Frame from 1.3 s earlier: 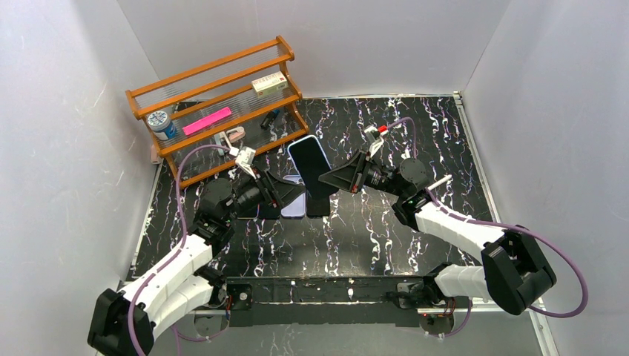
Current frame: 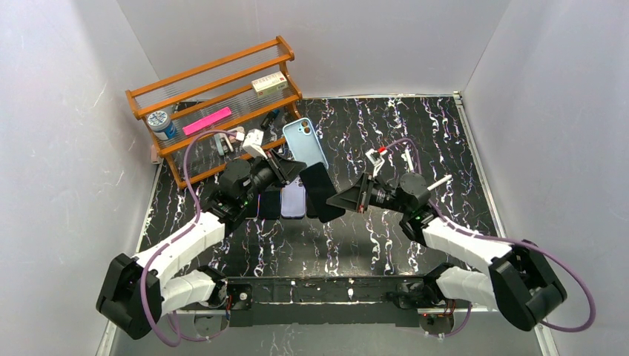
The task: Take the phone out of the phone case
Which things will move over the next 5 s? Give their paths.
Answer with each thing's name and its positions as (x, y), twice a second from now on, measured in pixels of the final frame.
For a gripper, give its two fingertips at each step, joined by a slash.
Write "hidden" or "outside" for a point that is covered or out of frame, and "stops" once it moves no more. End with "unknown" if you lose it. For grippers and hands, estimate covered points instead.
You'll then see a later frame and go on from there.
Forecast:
black phone: (322, 192) (339, 199) (347, 201) (345, 201) (331, 207) (311, 212) (303, 211) (289, 213) (270, 229) (264, 241) (266, 242)
light blue phone case: (306, 147) (300, 194) (296, 232) (295, 243) stops
left gripper: (307, 164)/(303, 168) (297, 208)/(293, 211) (291, 243)/(287, 245) (294, 250)/(285, 252) (302, 227)/(289, 233) (308, 205)/(296, 213) (308, 201)/(299, 210) (297, 201)/(288, 208) (281, 214)/(273, 218) (278, 226)/(269, 228) (283, 228)/(273, 230)
right gripper: (326, 201)/(331, 204) (341, 207)/(346, 210) (348, 209)/(352, 212) (346, 208)/(351, 211) (332, 214)/(337, 217) (314, 219)/(319, 222) (305, 217)/(310, 220) (298, 219)/(310, 225) (307, 214)/(323, 227) (324, 207)/(337, 224) (330, 204)/(342, 223)

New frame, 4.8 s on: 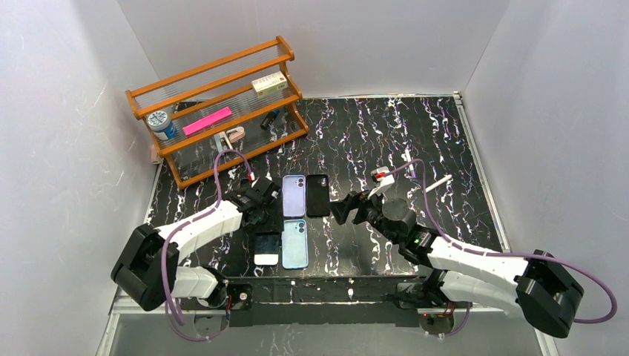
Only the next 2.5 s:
left gripper: (281, 227)/(271, 229) (284, 229)/(274, 231) (285, 224)/(276, 225) (275, 213)/(264, 217) (238, 203)/(226, 209) (211, 205)/(200, 209)
right gripper: (329, 205)/(341, 223) (331, 203)/(343, 222) (337, 202)/(349, 222) (363, 194)/(371, 219) (402, 187)/(407, 216) (420, 185)/(424, 216)

